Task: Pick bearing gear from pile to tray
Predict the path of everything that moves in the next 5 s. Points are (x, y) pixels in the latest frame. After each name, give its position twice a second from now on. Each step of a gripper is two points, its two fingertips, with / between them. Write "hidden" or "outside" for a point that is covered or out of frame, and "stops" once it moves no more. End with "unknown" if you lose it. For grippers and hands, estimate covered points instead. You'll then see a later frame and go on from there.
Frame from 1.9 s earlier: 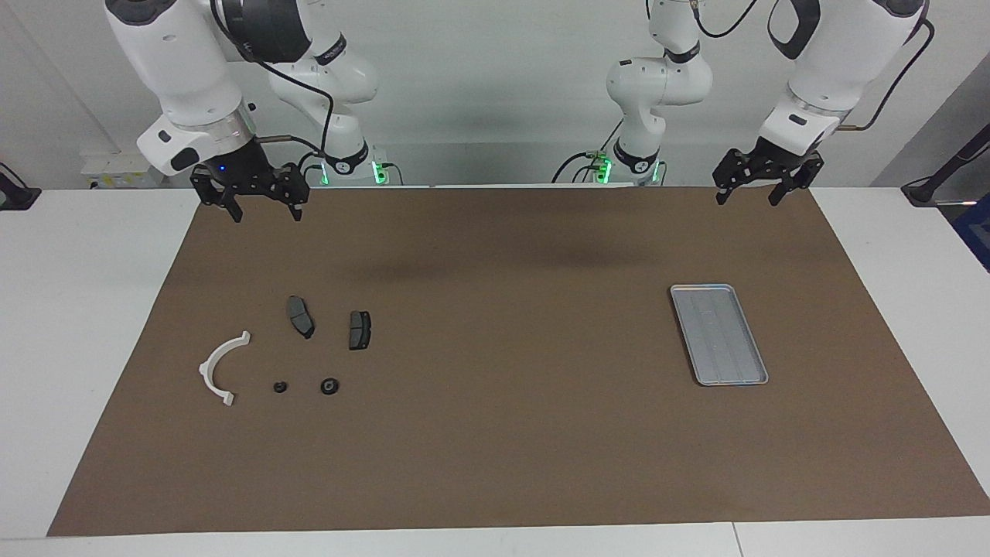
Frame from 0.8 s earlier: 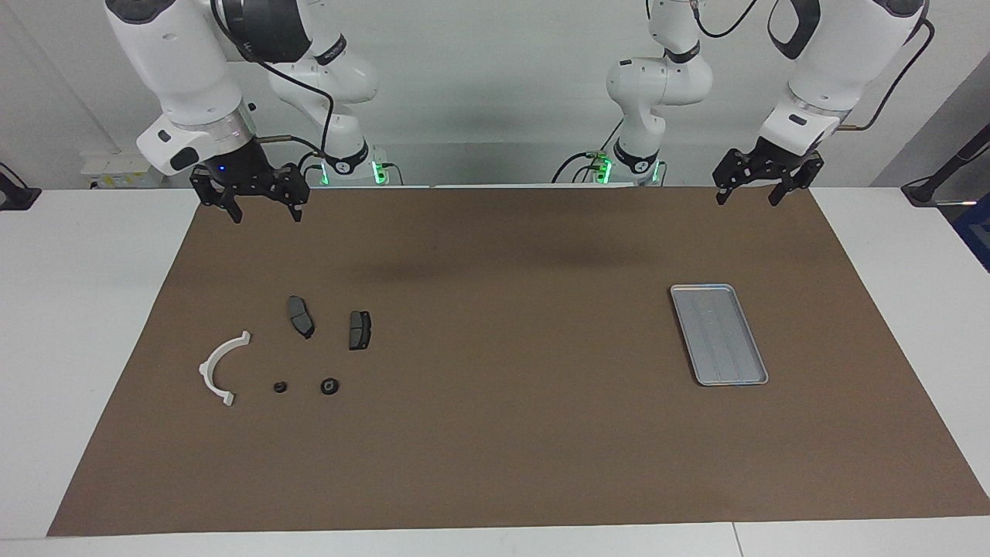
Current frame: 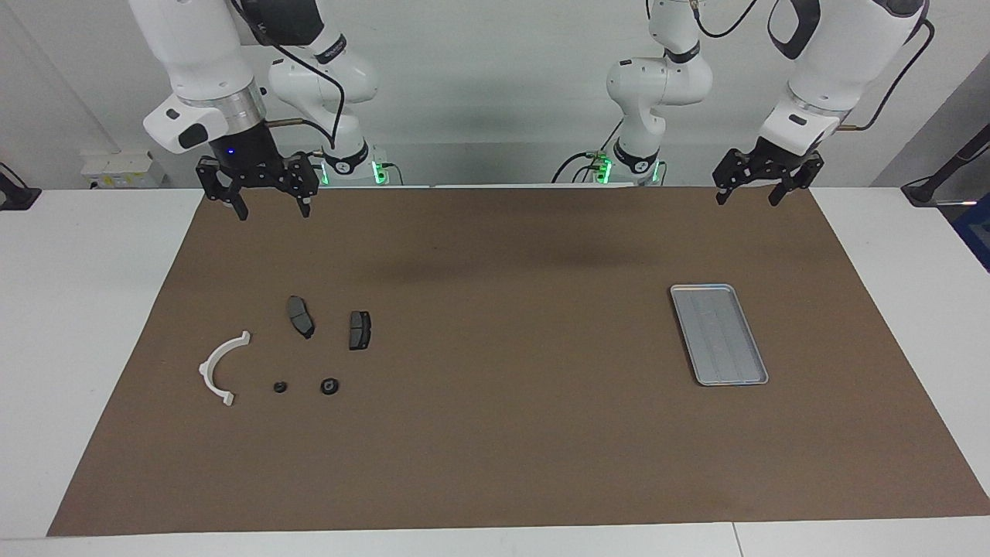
robot's right gripper: (246, 213)/(303, 211) (226, 195)/(286, 194) (226, 194)/(285, 193) (226, 194)/(285, 193) (226, 194)/(285, 193) (226, 194)/(285, 193) (219, 192)/(279, 191) (219, 189)/(278, 189) (226, 193)/(283, 193) (239, 195)/(291, 202) (256, 252)/(304, 262)

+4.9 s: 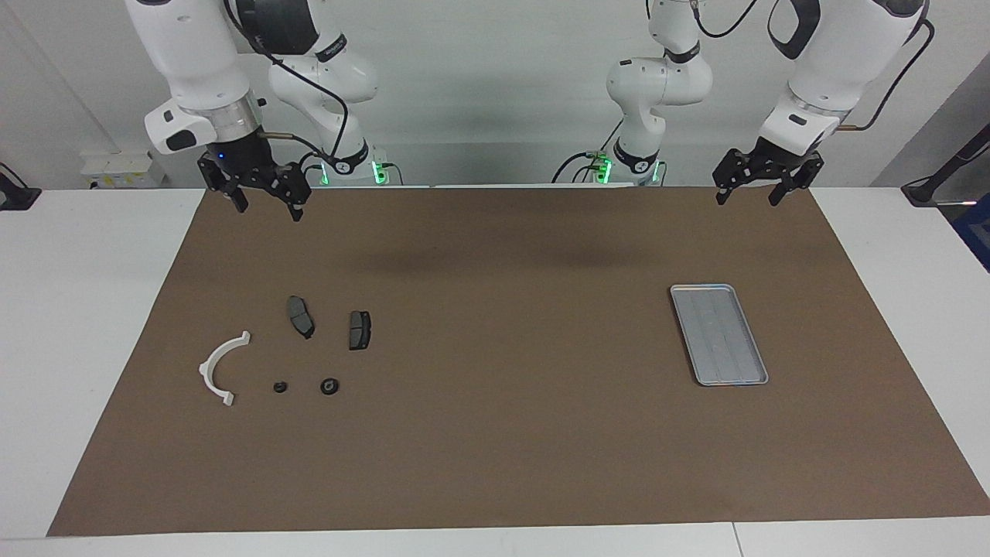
larger black bearing gear: (329, 385) (329, 385) (329, 385) (329, 385) (329, 385) (329, 385) (329, 385) (329, 385) (329, 384) (331, 371) (355, 329)
robot's right gripper: (254, 242)/(303, 252) (283, 310)/(324, 326) (299, 344)/(338, 360) (304, 366)/(340, 386) (314, 377)/(348, 397) (312, 379)/(343, 399) (313, 382)/(337, 399) (323, 387)/(335, 396) (325, 384)/(337, 393) (316, 377)/(329, 385) (337, 322)/(354, 329)

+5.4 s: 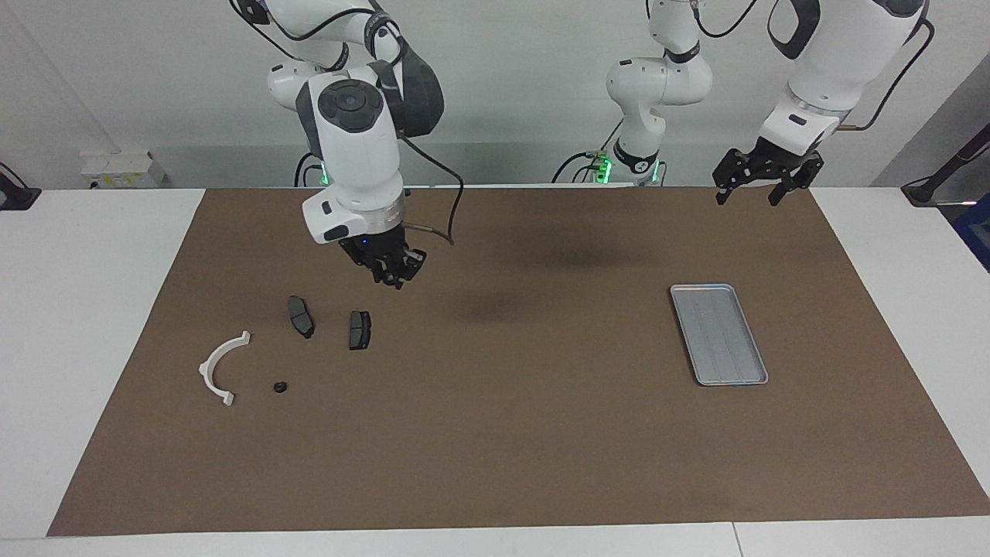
larger black bearing gear: (396, 282) (452, 267) (504, 268) (514, 290) (523, 304) (523, 310) stops
robot's left gripper: (724, 201)/(772, 201) (724, 201)/(772, 201) (724, 201)/(772, 201) (724, 201)/(772, 201) (724, 201)/(772, 201) (719, 196)/(768, 197) (718, 195)/(766, 194) (720, 186)/(768, 184) (669, 207)/(717, 205) (569, 267)/(614, 261) (519, 319)/(560, 311)
robot's right gripper: (379, 281)/(396, 287) (451, 255)/(467, 261) (491, 267)/(507, 272) (503, 291)/(518, 297) (510, 305)/(524, 311) (511, 316)/(525, 321) (507, 317)/(525, 325) (470, 321)/(507, 341) (377, 318)/(422, 335) (290, 331)/(339, 342) (256, 349)/(303, 360)

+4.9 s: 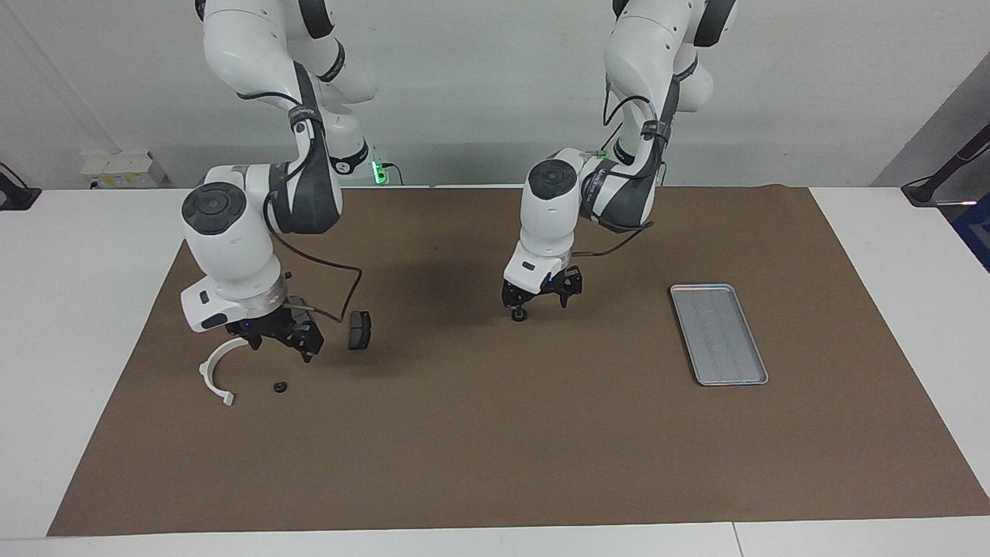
larger black bearing gear: (518, 314) (518, 314) (518, 314) (518, 314) (518, 314) (527, 316) (556, 321) (688, 299) (744, 298) (715, 310) (706, 309)
smaller black bearing gear: (280, 387) (280, 387) (280, 387) (280, 387) (280, 387) (280, 387) (280, 387) (280, 387) (281, 386) (291, 373) (323, 340)
robot's left gripper: (521, 314)/(562, 306) (512, 327)/(553, 320) (507, 326)/(547, 318) (503, 322)/(542, 315) (505, 320)/(543, 313) (521, 323)/(536, 320) (549, 330)/(565, 326) (688, 292)/(707, 291) (740, 307)/(758, 308) (710, 315)/(726, 317) (701, 315)/(716, 317)
robot's right gripper: (259, 346)/(307, 358) (242, 361)/(286, 374) (249, 378)/(290, 391) (258, 384)/(295, 397) (262, 385)/(298, 399) (264, 387)/(296, 399) (269, 391)/(292, 400) (276, 395)/(285, 398) (279, 392)/(287, 396) (279, 385)/(288, 388) (311, 337)/(321, 340)

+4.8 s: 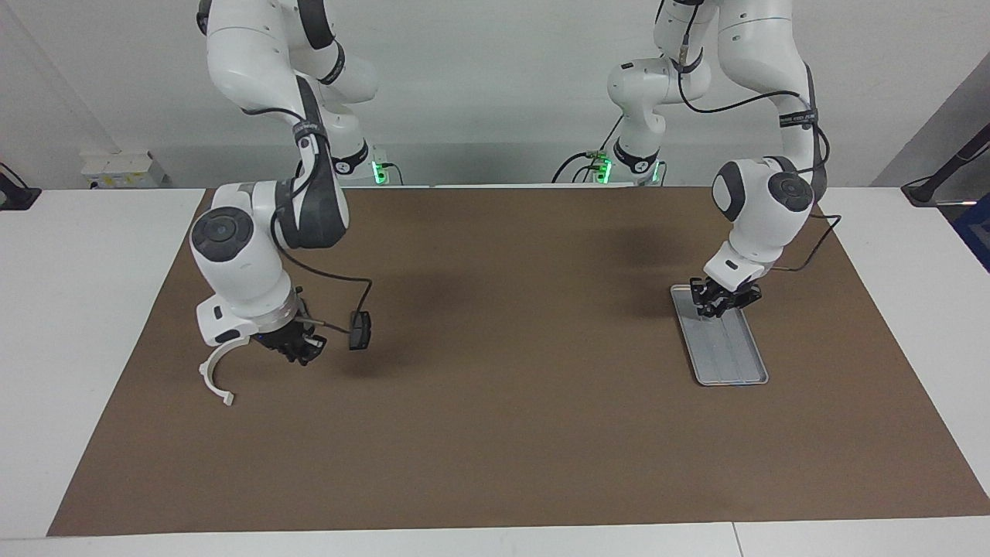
smaller black bearing gear: (302, 359) (355, 314) (446, 289) (496, 298) (507, 313) (515, 322) stops
robot's left gripper: (703, 314)/(719, 316) (699, 314)/(714, 315) (696, 312)/(723, 315) (722, 321)/(766, 322) (735, 328)/(780, 328) (730, 332)/(774, 331) (719, 331)/(762, 330) (708, 331)/(750, 328) (634, 325)/(675, 318) (543, 301)/(583, 293) (506, 310)/(546, 300)
robot's right gripper: (294, 361)/(303, 364) (359, 307)/(369, 310) (448, 281)/(456, 286) (488, 298)/(496, 303) (507, 319)/(515, 323) (509, 326)/(516, 330) (508, 328)/(515, 332) (485, 326)/(515, 346) (417, 319)/(455, 340) (324, 307)/(371, 318) (271, 304)/(323, 310)

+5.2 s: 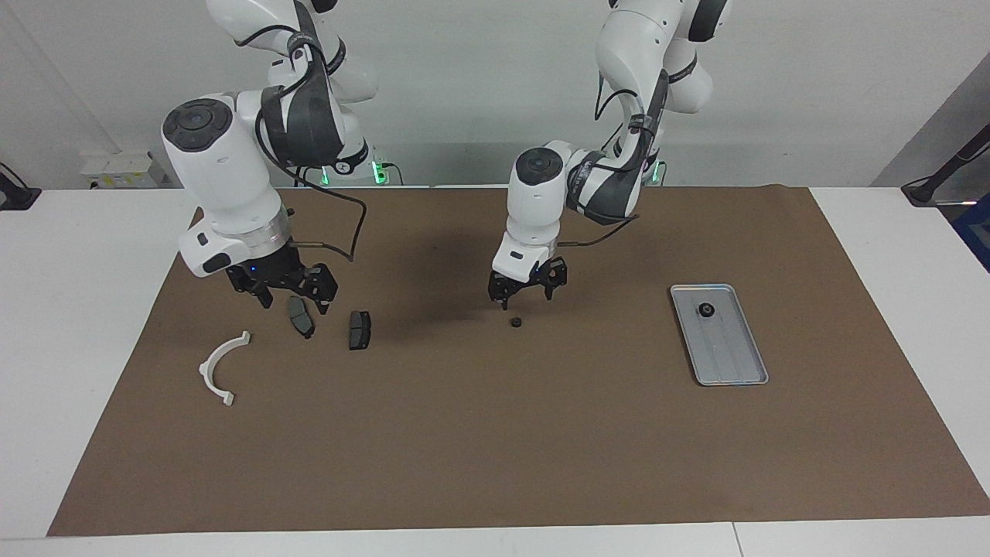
smaller black bearing gear: (515, 322) (515, 322) (515, 322) (515, 322) (515, 322) (515, 322) (522, 322) (557, 326) (692, 318) (732, 333) (739, 340)
robot's left gripper: (501, 320)/(541, 310) (505, 327)/(545, 318) (507, 327)/(546, 318) (506, 327)/(545, 318) (502, 325)/(541, 317) (507, 327)/(533, 322) (516, 329)/(526, 327) (575, 329)/(587, 327) (712, 315)/(724, 315) (732, 339)/(743, 339) (745, 347)/(756, 348)
robot's right gripper: (273, 304)/(325, 309) (273, 304)/(324, 309) (268, 301)/(320, 307) (256, 255)/(313, 253) (251, 202)/(308, 198) (247, 202)/(303, 198) (248, 214)/(304, 210) (247, 217)/(303, 212) (243, 215)/(300, 211) stops

